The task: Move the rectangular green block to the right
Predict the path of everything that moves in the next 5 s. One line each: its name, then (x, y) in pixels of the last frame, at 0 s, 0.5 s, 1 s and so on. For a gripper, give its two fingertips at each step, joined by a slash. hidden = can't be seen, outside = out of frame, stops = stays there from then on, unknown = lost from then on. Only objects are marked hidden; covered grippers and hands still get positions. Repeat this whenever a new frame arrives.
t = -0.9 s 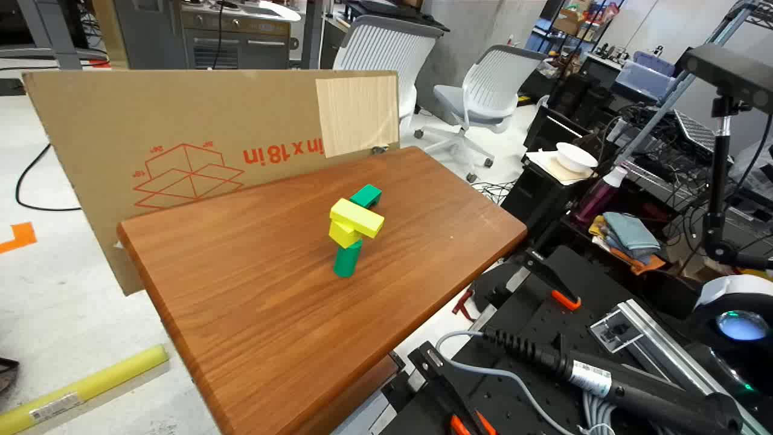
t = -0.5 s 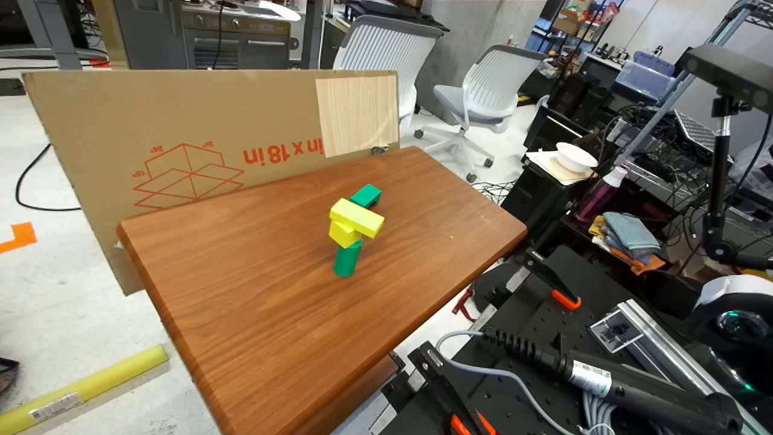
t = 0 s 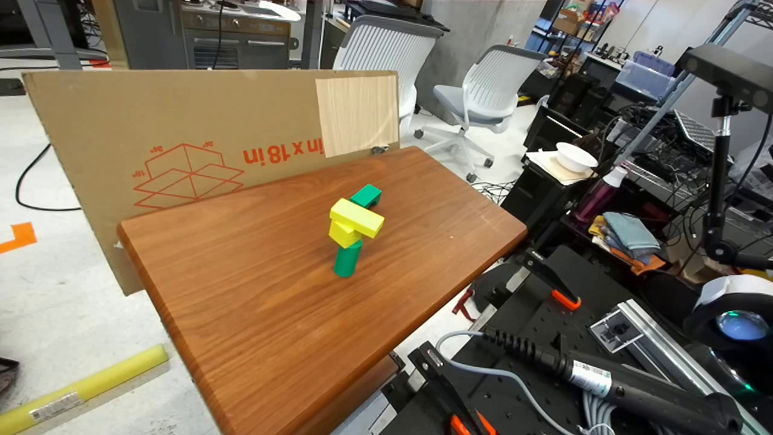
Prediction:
gripper: outside outside outside/(526, 6) (430, 63)/(437, 83) (391, 123)/(413, 144) (373, 156)/(407, 174) (359, 168)/(397, 183) (350, 178)/(388, 192) (346, 178)/(385, 193) (342, 175)/(379, 193) (354, 183)/(389, 202)

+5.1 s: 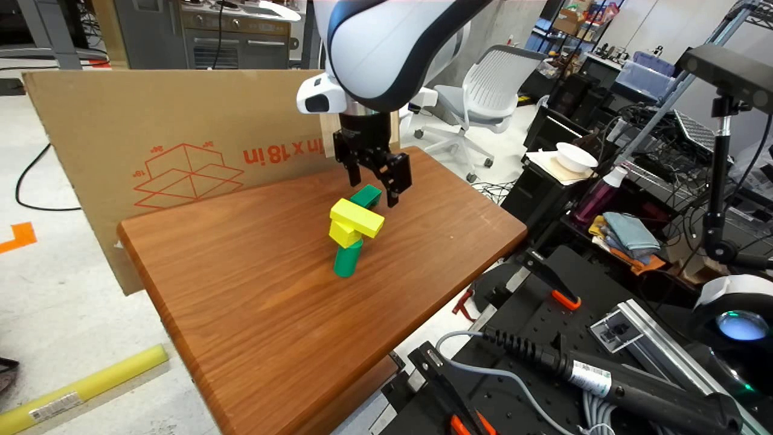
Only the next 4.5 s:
green arch block: (365, 198) (365, 198) (361, 197) (366, 187) (406, 152) (422, 152) (426, 163) (429, 168) stops
gripper: (357, 184)/(392, 203) (344, 182)/(378, 204) (346, 196)/(365, 212) (354, 190)/(365, 199) (396, 150)/(403, 159) (414, 154)/(418, 162) (420, 163)/(421, 171) (424, 169)/(423, 176) (422, 171)/(420, 180) (406, 146)/(400, 163)

